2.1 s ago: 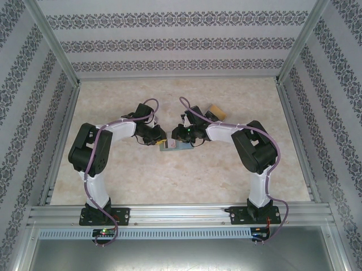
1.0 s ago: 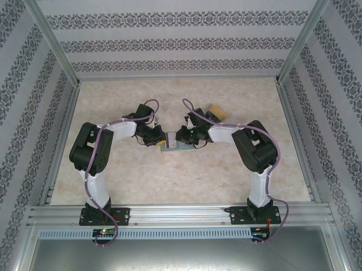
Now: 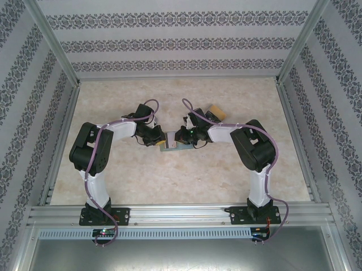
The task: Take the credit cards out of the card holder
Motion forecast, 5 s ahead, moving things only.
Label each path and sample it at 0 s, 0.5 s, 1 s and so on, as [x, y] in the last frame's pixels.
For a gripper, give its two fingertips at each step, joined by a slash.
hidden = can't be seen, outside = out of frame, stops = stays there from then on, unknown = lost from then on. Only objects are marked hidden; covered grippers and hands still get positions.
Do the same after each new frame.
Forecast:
white card with black stripe: [171, 140] [172, 140] [172, 140] [173, 140] [173, 140] [174, 140] [175, 139] [176, 139] [177, 132] [179, 121] [181, 111]
robot's left gripper: [165, 141]/[166, 140] [165, 141]/[167, 140] [164, 141]/[166, 140] [165, 141]/[166, 140] [164, 141]/[166, 140] [167, 135]/[168, 134] [167, 140]/[168, 139] [166, 140]/[168, 139] [164, 138]/[171, 135] [168, 116]/[178, 110] [179, 106]/[181, 104]
robot's right gripper: [173, 139]/[174, 139] [176, 139]/[176, 139] [174, 138]/[177, 139] [175, 138]/[175, 139] [176, 138]/[179, 139] [174, 137]/[177, 139] [174, 137]/[177, 139] [176, 138]/[176, 138] [184, 130]/[184, 130] [187, 116]/[187, 116] [187, 108]/[187, 108]

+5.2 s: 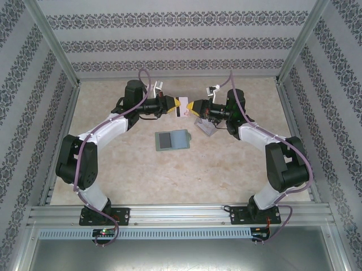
white card with black stripe: [182, 107] [181, 105] [181, 105] [192, 109] [205, 114] [207, 118] [207, 121] [208, 123] hidden hidden hidden
robot's left gripper: [180, 104]/[180, 104] [178, 102]/[178, 102] [177, 102]/[177, 102] [162, 119]/[171, 111] [151, 128]/[165, 120] [150, 129]/[164, 121] [149, 130]/[163, 121] [140, 129]/[154, 120] [129, 133]/[144, 123] [131, 134]/[145, 124] [140, 135]/[150, 125]
robot's right gripper: [187, 106]/[187, 106] [184, 102]/[185, 104] [184, 103]/[184, 103] [198, 108]/[198, 108] [209, 109]/[209, 108] [211, 114]/[211, 114] [208, 116]/[212, 114] [193, 119]/[202, 117] [162, 142]/[174, 139] [166, 141]/[177, 138] [170, 142]/[178, 140]

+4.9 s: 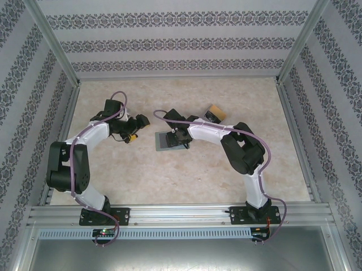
black card: [165, 140] [168, 140] [168, 140] [168, 140] [168, 139] [171, 139] [175, 138] stops
robot's left gripper: [139, 135]/[150, 124] [150, 138]/[157, 132] [158, 140]/[163, 137] [161, 141]/[165, 138] [163, 137]/[164, 136] [173, 138]/[178, 134] [173, 135]/[179, 130] [169, 134]/[173, 132] [169, 137]/[173, 134] [169, 138]/[173, 135] [171, 139]/[175, 136]
robot's right gripper: [169, 142]/[178, 140] [172, 142]/[178, 140] [172, 141]/[178, 140] [171, 141]/[177, 140] [172, 141]/[179, 140] [182, 130]/[190, 130] [184, 130]/[191, 131] [176, 134]/[180, 134] [177, 138]/[182, 138] stops

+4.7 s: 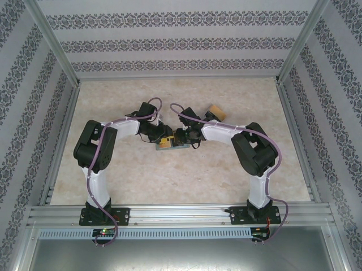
black card: [176, 138] [177, 138] [177, 138] [175, 134] [168, 125] [169, 117] [175, 110] [176, 108] [175, 108] [190, 106] [215, 103]
robot's left gripper: [170, 139]/[174, 136] [172, 140]/[175, 137] [174, 139]/[176, 138] [173, 137]/[173, 137] [165, 129]/[165, 129] [170, 118]/[170, 118] [175, 111]/[175, 111] [173, 111]/[173, 111] [173, 111]/[173, 110] [163, 115]/[169, 108] [132, 123]/[147, 114]
robot's right gripper: [176, 139]/[182, 139] [177, 139]/[182, 139] [177, 138]/[182, 139] [178, 138]/[182, 138] [177, 134]/[183, 135] [180, 115]/[188, 118] [180, 108]/[183, 112] [180, 107]/[182, 110] [180, 108]/[181, 110] [184, 107]/[184, 108] [219, 100]/[219, 100]

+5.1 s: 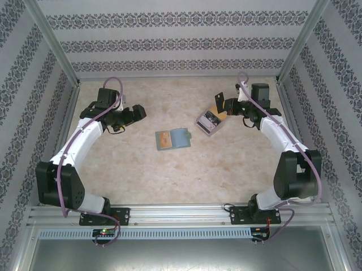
black card: [220, 103] [216, 107] [212, 115] [212, 116] stops
robot's left gripper: [128, 122]/[144, 114] [122, 122]/[140, 116] [123, 122]/[140, 116] [123, 123]/[141, 117] [124, 124]/[141, 117] [121, 127]/[139, 120] [121, 129]/[138, 122] [124, 129]/[140, 121] [135, 131]/[149, 123] [157, 138]/[161, 136] [165, 138]/[166, 138]
robot's right gripper: [223, 102]/[223, 102] [220, 106]/[220, 106] [215, 113]/[215, 112] [215, 114]/[216, 114] [214, 110]/[222, 106] [178, 122]/[189, 119] [163, 131]/[175, 130] [167, 132]/[178, 132] [169, 129]/[180, 130] [174, 133]/[178, 134] [175, 137]/[177, 137]

